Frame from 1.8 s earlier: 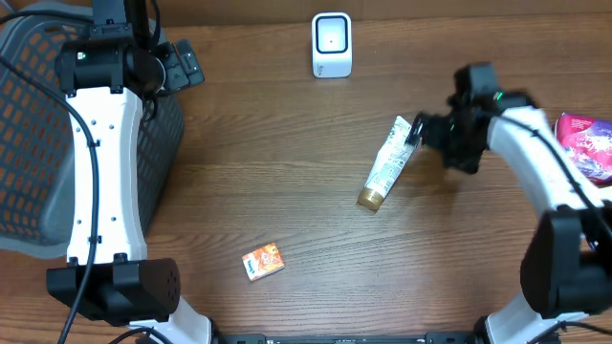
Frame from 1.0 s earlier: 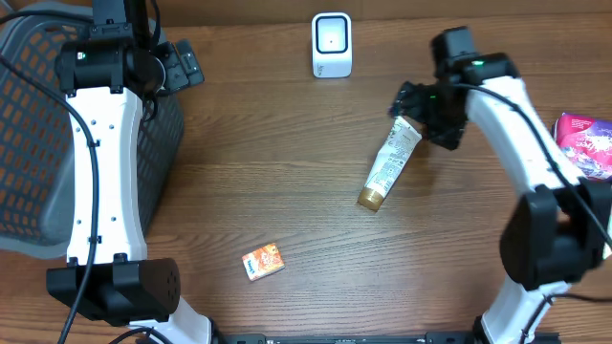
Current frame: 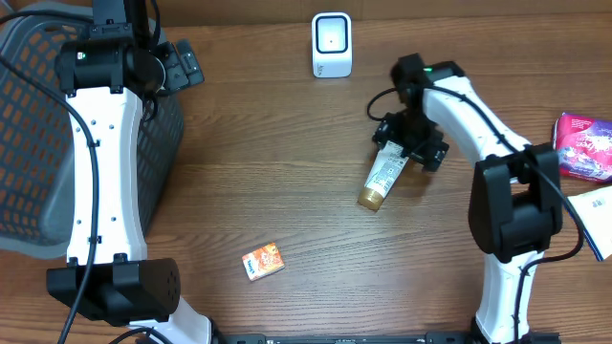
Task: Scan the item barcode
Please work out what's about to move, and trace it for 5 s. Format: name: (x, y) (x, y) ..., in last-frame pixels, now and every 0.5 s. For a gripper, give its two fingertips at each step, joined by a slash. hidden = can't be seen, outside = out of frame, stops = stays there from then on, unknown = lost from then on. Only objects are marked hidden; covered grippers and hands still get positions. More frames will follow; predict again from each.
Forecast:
white tube with gold cap: (389, 163) (390, 164) (399, 172) (384, 164) (384, 160) (364, 167) (334, 174) (318, 161) (298, 74) (300, 23) (327, 24)
robot's right gripper: (382, 148)/(422, 166) (379, 162)/(415, 175) (396, 170)/(415, 176) (381, 159)/(383, 160) (389, 159)/(391, 160) (365, 163)/(367, 165) (331, 172)/(332, 174) (314, 145)/(316, 147) (276, 64)/(278, 64) (322, 1)/(322, 1) (321, 23)/(322, 23)

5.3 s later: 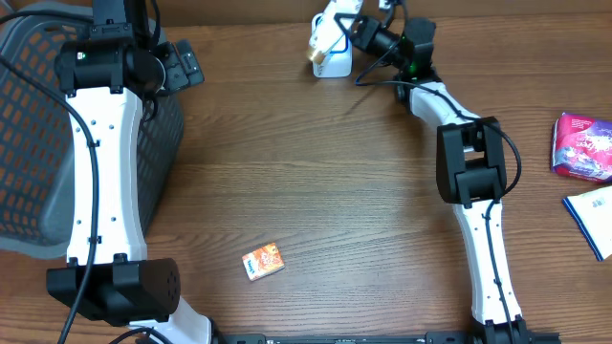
white tube with gold cap: (335, 21) (332, 16) (422, 74) (512, 131) (602, 188) stops
robot's right gripper: (339, 16)/(339, 16) (339, 6)/(339, 6) outside (482, 45)/(484, 46) outside (545, 79)/(593, 109) (351, 132)/(400, 132) (275, 239)/(321, 227) (259, 250)/(306, 247) (251, 265)/(294, 253) (245, 286)/(285, 263)

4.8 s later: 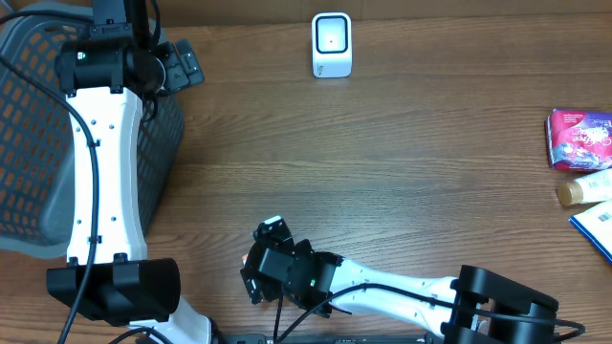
small orange tissue pack: (263, 261) (260, 261) (259, 261) (259, 262) (259, 264) (304, 212) (317, 200) hidden hidden hidden hidden
robot's right gripper: (249, 278)/(290, 258) (243, 286)/(281, 262) (242, 283)/(281, 259) (249, 274)/(284, 253) (264, 266)/(275, 260) (314, 212)/(316, 212) (317, 203)/(355, 186) (290, 212)/(327, 187) (300, 205)/(338, 182) (298, 212)/(336, 190) (299, 217)/(336, 196)

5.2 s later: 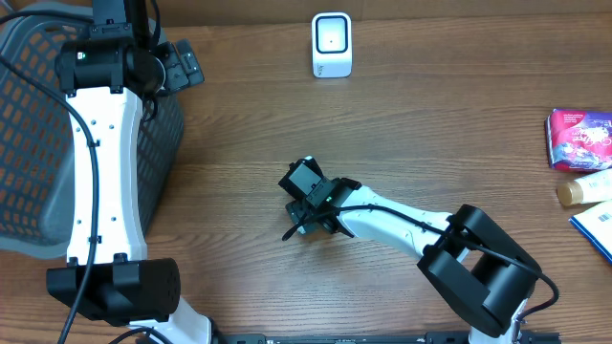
small orange tissue pack: hidden hidden hidden (319, 173) (363, 116) (361, 102) (362, 99) (362, 98) (362, 98) (360, 95) (373, 57)
robot's right gripper: (300, 213)/(330, 197) (302, 213)/(329, 198) (297, 209)/(317, 198) (309, 182)/(322, 173) (364, 133)/(361, 113) (365, 119)/(360, 89) (365, 120)/(360, 87) (365, 120)/(360, 87) (365, 120)/(360, 87) (364, 116)/(359, 90) (363, 69)/(374, 62)

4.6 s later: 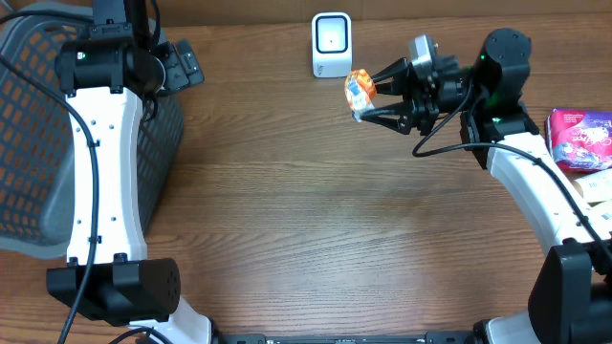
small orange tissue pack: (360, 94) (376, 47) (348, 33) (334, 23) (326, 17) (325, 17) (324, 18) (339, 1) hidden (566, 172) (560, 176)
robot's right gripper: (361, 111)/(359, 87) (368, 54)/(380, 54) (345, 27)/(344, 43) outside (332, 2)/(322, 22) (333, 7)/(324, 27) (328, 6)/(320, 23) outside (472, 62)/(482, 64) (566, 169)/(606, 194) outside

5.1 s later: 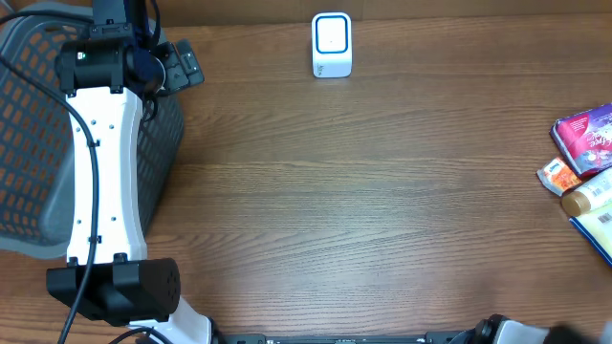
robot's left gripper: (139, 90)/(190, 70) (136, 72)/(187, 51) outside outside/(83, 13) outside/(49, 178) outside/(67, 316) outside/(117, 341) outside/(134, 334) outside/(134, 338) outside/(134, 335) (25, 338)/(135, 322)
robot's right gripper: outside outside outside outside (546, 154)/outside (546, 184)/outside (572, 336)/outside outside (552, 303)/outside (499, 199)/(565, 180) (483, 183)/(539, 178)

